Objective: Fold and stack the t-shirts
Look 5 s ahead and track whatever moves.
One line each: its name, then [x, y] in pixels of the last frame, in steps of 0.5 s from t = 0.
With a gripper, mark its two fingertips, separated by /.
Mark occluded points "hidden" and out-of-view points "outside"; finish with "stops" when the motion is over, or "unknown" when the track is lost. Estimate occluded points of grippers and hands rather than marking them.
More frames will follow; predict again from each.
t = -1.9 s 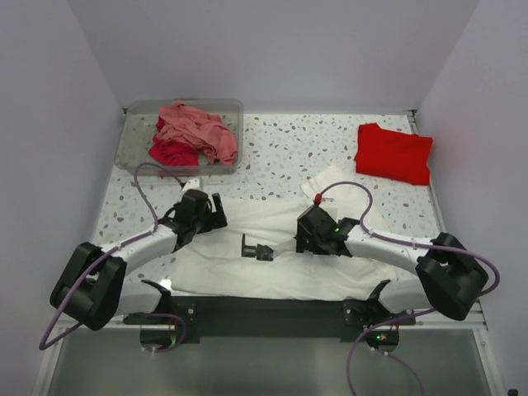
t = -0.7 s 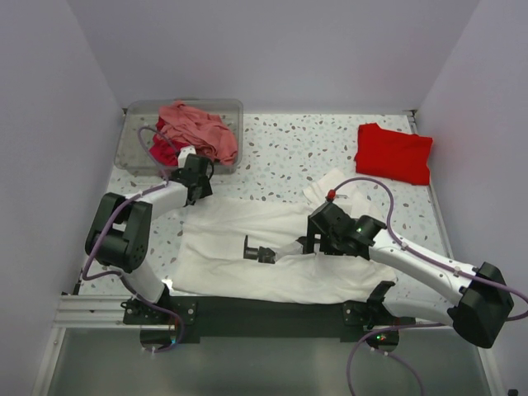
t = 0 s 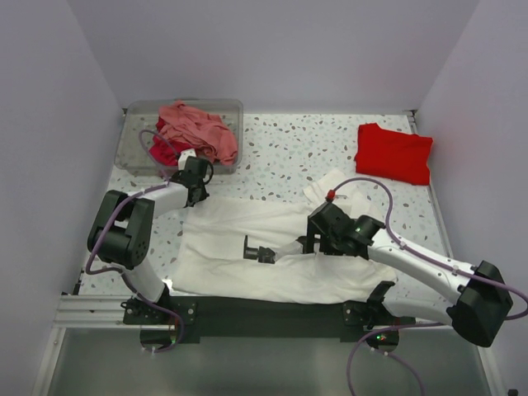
white t-shirt: [290, 246] [290, 246] [290, 246] [290, 245] [290, 242] [290, 239] [290, 223] [290, 223] [291, 231] [291, 239] [291, 242]
robot's left gripper: [194, 196]/[198, 195] [197, 195]/[197, 195] [198, 196]/[198, 195] [199, 194]/[200, 194] [200, 193]/[200, 193] [200, 182]/[201, 181] [200, 163]/[201, 163] [193, 171]/[193, 171] [190, 184]/[191, 184] [192, 197]/[192, 197] [180, 206]/[196, 203]
robot's right gripper: [310, 247]/[339, 249] [320, 193]/[349, 198] [330, 165]/[353, 169] [330, 166]/[348, 170] [337, 168]/[340, 168] [343, 164]/[343, 164] [353, 138]/[353, 138] [361, 162]/[361, 162] [375, 188]/[375, 188] [379, 210]/[379, 210] [379, 219]/[385, 221]

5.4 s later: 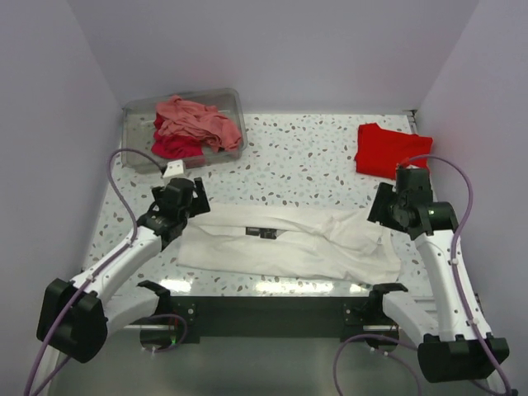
robot's left gripper: [176, 205]/[202, 199] [182, 203]/[210, 198] [182, 204]/[210, 200] [182, 204]/[210, 200] [182, 204]/[210, 200] [182, 205]/[210, 201] [185, 202]/[213, 198] [194, 199]/[221, 197] [197, 211]/[223, 209] [191, 217]/[218, 215] [190, 213]/[218, 210]
robot's right gripper: [370, 216]/[386, 221] [334, 208]/[348, 210] [327, 212]/[340, 214] [331, 220]/[331, 220] [340, 233]/[340, 233] [336, 246]/[336, 246] [342, 256]/[342, 256] [343, 259]/[343, 259] [343, 259]/[343, 259] [340, 260]/[345, 260] [327, 247]/[342, 249]

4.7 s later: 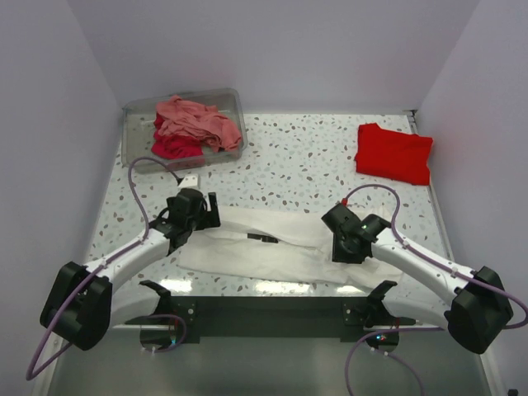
white t-shirt: [291, 246] [291, 246] [291, 247] [291, 247] [290, 247] [290, 246] [284, 242] [270, 238] [264, 235] stops
robot's left gripper: [189, 218]/[216, 215] [194, 209]/[221, 207] [199, 209]/[226, 207] [192, 220]/[219, 218] [196, 215]/[223, 212] [215, 220]/[240, 218] [205, 217]/[230, 211] [183, 221]/[208, 212] [190, 197]/[217, 191] [217, 212]/[243, 209] [218, 216]/[244, 213]
robot's right gripper: [338, 260]/[347, 260] [315, 233]/[330, 234] [277, 229]/[294, 227] [263, 236]/[280, 232] [261, 239]/[281, 235] [302, 228]/[325, 229] [303, 241]/[326, 242] [275, 228]/[298, 227] [309, 201]/[331, 206] [339, 188]/[354, 193] [339, 188]/[351, 192]

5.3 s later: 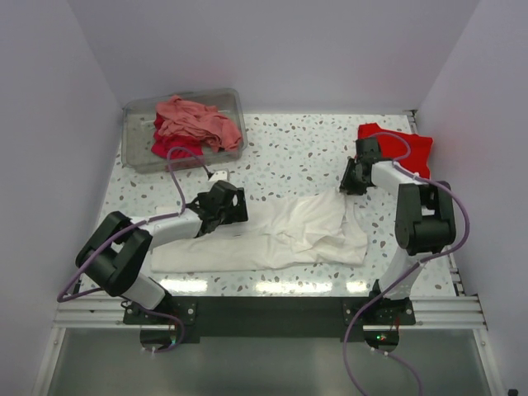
robot's left gripper: [218, 215]/[244, 213] [216, 214]/[242, 210] [215, 211]/[240, 207] [216, 210]/[242, 208] [254, 217]/[281, 223] [277, 228]/[300, 236] [283, 236]/[299, 242] [292, 241]/[301, 244] [291, 242]/[292, 242] [286, 244]/[286, 244] [279, 248]/[291, 254]
robot's right gripper: [342, 190]/[348, 192] [348, 191]/[348, 191] [352, 189]/[356, 191] [330, 193]/[346, 197] [331, 229]/[346, 233] [335, 238]/[349, 242] [336, 238]/[344, 241] [335, 238]/[342, 241] [337, 239]/[339, 240] [338, 245]/[339, 245] [338, 247]/[345, 249]

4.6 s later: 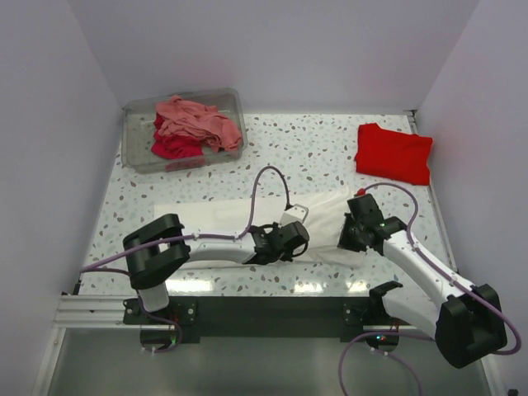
white t-shirt: [265, 231] [265, 232] [265, 232] [262, 231] [258, 226] [256, 219] [259, 215] [261, 210] [262, 210] [274, 210] [290, 206]
robot's left gripper: [287, 248]/[288, 248] [274, 241]/[291, 249] [241, 226]/[260, 231] [229, 230]/[248, 233] [225, 234]/[244, 237] [233, 240]/[251, 242] [247, 236]/[266, 237] [217, 232]/[237, 233] [216, 245]/[234, 246] [246, 255]/[264, 258] [282, 266]/[299, 270]
robot's right gripper: [339, 245]/[339, 245] [337, 246]/[347, 249] [328, 238]/[336, 240] [323, 246]/[331, 248] [320, 228]/[329, 231] [319, 195]/[328, 197] [317, 166]/[332, 169] [300, 155]/[322, 157] [288, 190]/[308, 192] [302, 180]/[322, 185] [305, 160]/[324, 164]

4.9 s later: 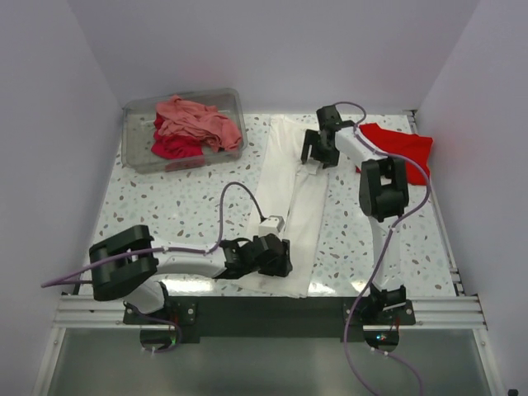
white t-shirt: [290, 206] [295, 202] [299, 199] [299, 199] [299, 199] [299, 199] [299, 199] [299, 199] [299, 199] [298, 197] [297, 188]
robot's left gripper: [274, 264]/[291, 268] [299, 271]/[315, 275] [275, 257]/[293, 261] [244, 265]/[262, 268] [243, 270]/[260, 272] [251, 269]/[267, 271] [259, 271]/[272, 272] [262, 275]/[273, 276] [264, 280]/[269, 280] [263, 280]/[263, 280] [265, 248]/[266, 248]
robot's right gripper: [305, 163]/[324, 167] [306, 153]/[325, 156] [318, 160]/[341, 165] [321, 240]/[344, 245] [325, 265]/[344, 269] [329, 274]/[343, 278] [328, 280]/[340, 283] [325, 281]/[336, 283] [326, 281]/[333, 283] [327, 278]/[327, 278] [313, 251]/[313, 251]

